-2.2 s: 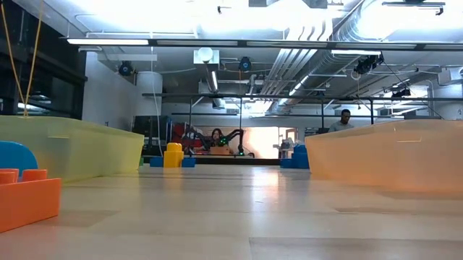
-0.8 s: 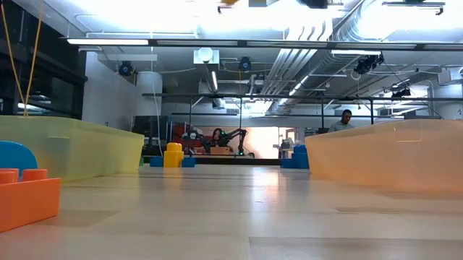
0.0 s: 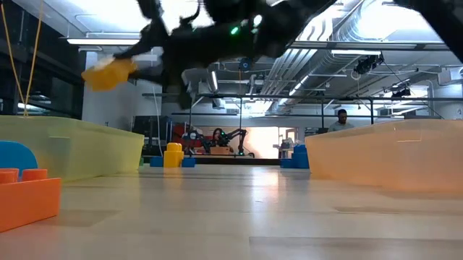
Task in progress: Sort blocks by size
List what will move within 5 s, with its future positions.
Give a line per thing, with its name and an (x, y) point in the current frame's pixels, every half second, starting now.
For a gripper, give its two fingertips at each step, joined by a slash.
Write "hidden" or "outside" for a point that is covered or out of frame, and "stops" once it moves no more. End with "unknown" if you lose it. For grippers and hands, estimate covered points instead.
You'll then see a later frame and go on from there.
yellow block: (109, 74) (74, 114) hidden hidden hidden hidden hidden hidden hidden hidden hidden
yellow two-stud block: (174, 155) (174, 155) (174, 155) (174, 155) (174, 155) (174, 155) (136, 131) (98, 106) (63, 96) (59, 127) (59, 132)
robot's left gripper: outside outside outside (188, 74)/(206, 60) (168, 141)/(189, 140) (167, 154)/(187, 153) (176, 143)/(181, 142) (151, 55)/(155, 52) (77, 99)/(81, 98) (108, 107)/(119, 92) (201, 29)/outside
robot's right gripper: (119, 61)/(125, 73) (86, 75)/(107, 102) (184, 80)/(197, 90) (267, 74)/(276, 83) (297, 67)/(307, 80) (306, 71)/(317, 85) (306, 72)/(316, 85) (300, 66)/(312, 81) (292, 54)/(306, 75) (290, 59)/(310, 80) (291, 139)/(314, 140)

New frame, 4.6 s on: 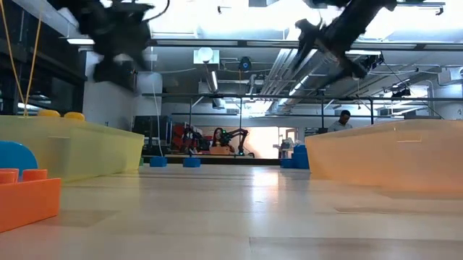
yellow two-stud block: (59, 132) (59, 132) (59, 132) (59, 132) (59, 132) (47, 131) (25, 132) (20, 136) stops
large blue block: (302, 157) (302, 157) (302, 157) (229, 95) (158, 60) (118, 64) hidden hidden hidden hidden hidden
robot's left gripper: (139, 95)/(151, 76) (201, 29)/outside (201, 24)/outside outside outside outside outside (138, 25)/outside outside/(17, 68) outside outside
robot's right gripper: (291, 76)/(314, 93) (289, 142)/(312, 141) (301, 154)/(309, 153) (255, 86)/(260, 90) (166, 54)/(170, 66) (110, 69)/(118, 82) (149, 75)/(161, 91) (287, 108)/(296, 116) (329, 127)/(341, 139) stops

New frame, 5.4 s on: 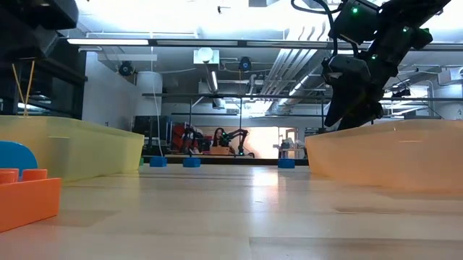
large blue block: hidden hidden hidden hidden hidden hidden hidden hidden (1, 30) (38, 41) (67, 111)
light blue curved block: (9, 166) (12, 164) (16, 162) stops
orange four-stud block: (23, 200) (30, 201) (35, 202) stops
robot's left gripper: outside outside outside (32, 55)/(32, 55) outside outside outside outside outside (86, 55)/(87, 53) (72, 72)/(79, 69)
robot's right gripper: (327, 126)/(337, 137) (327, 127)/(337, 137) (326, 127)/(337, 137) (320, 123)/(331, 133) (316, 120)/(328, 131) (317, 120)/(329, 132) (319, 122)/(330, 133) stops

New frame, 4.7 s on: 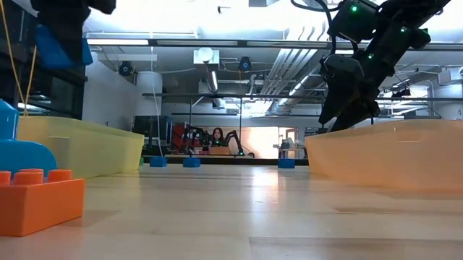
yellow two-stud block: (20, 136) (15, 131) (13, 134) hidden hidden hidden hidden (26, 166) stops
large blue block: (63, 48) (69, 131) hidden hidden hidden hidden hidden hidden hidden hidden hidden
light blue curved block: (19, 160) (19, 160) (19, 160) (19, 160) (19, 160) (22, 159) (28, 160) (118, 64) (75, 95) hidden hidden
orange four-stud block: (38, 203) (38, 203) (38, 203) (38, 203) (40, 203) (47, 204) (61, 208) (70, 210) stops
robot's left gripper: (77, 65)/(79, 63) (89, 67)/(103, 54) outside (10, 102)/(75, 81) outside/(64, 100) outside/(41, 149) outside/(19, 152) (115, 51)/(123, 46) (67, 89)/(73, 88) (58, 91)/(75, 83) (119, 50)/(132, 26)
robot's right gripper: (321, 124)/(332, 134) (321, 124)/(332, 134) (323, 125)/(333, 135) (326, 126)/(334, 135) (331, 130)/(338, 138) (333, 131)/(338, 138) (332, 131)/(338, 138) (331, 130)/(338, 137) (333, 130)/(345, 140) (290, 71)/(300, 100) outside/(443, 29)

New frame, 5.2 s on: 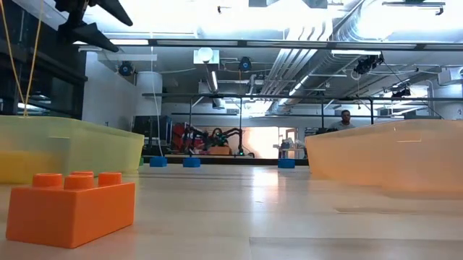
robot's left gripper: (119, 51)/(132, 27) (118, 51)/(132, 26) (119, 50)/(133, 24) (120, 49)/(134, 23) (123, 45)/(135, 19) (122, 45)/(134, 17) (132, 35)/(144, 4) stops
robot's right gripper: outside outside outside outside outside (384, 103)/(402, 103) (328, 135)/(351, 136) (336, 155)/(360, 153) (341, 159)/(362, 158) (342, 169)/(361, 169) (338, 168)/(356, 169)

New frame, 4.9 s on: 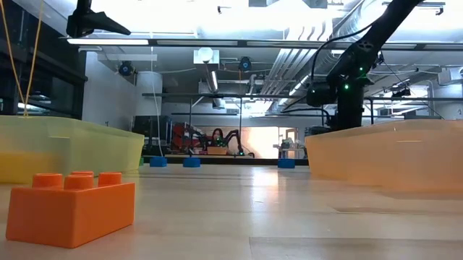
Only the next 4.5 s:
robot's right gripper: (336, 167)/(354, 168) (343, 156)/(350, 156) (353, 101)/(359, 105) (368, 90)/(380, 109) outside outside outside outside (401, 105)/(398, 106) (312, 38)/(318, 61)

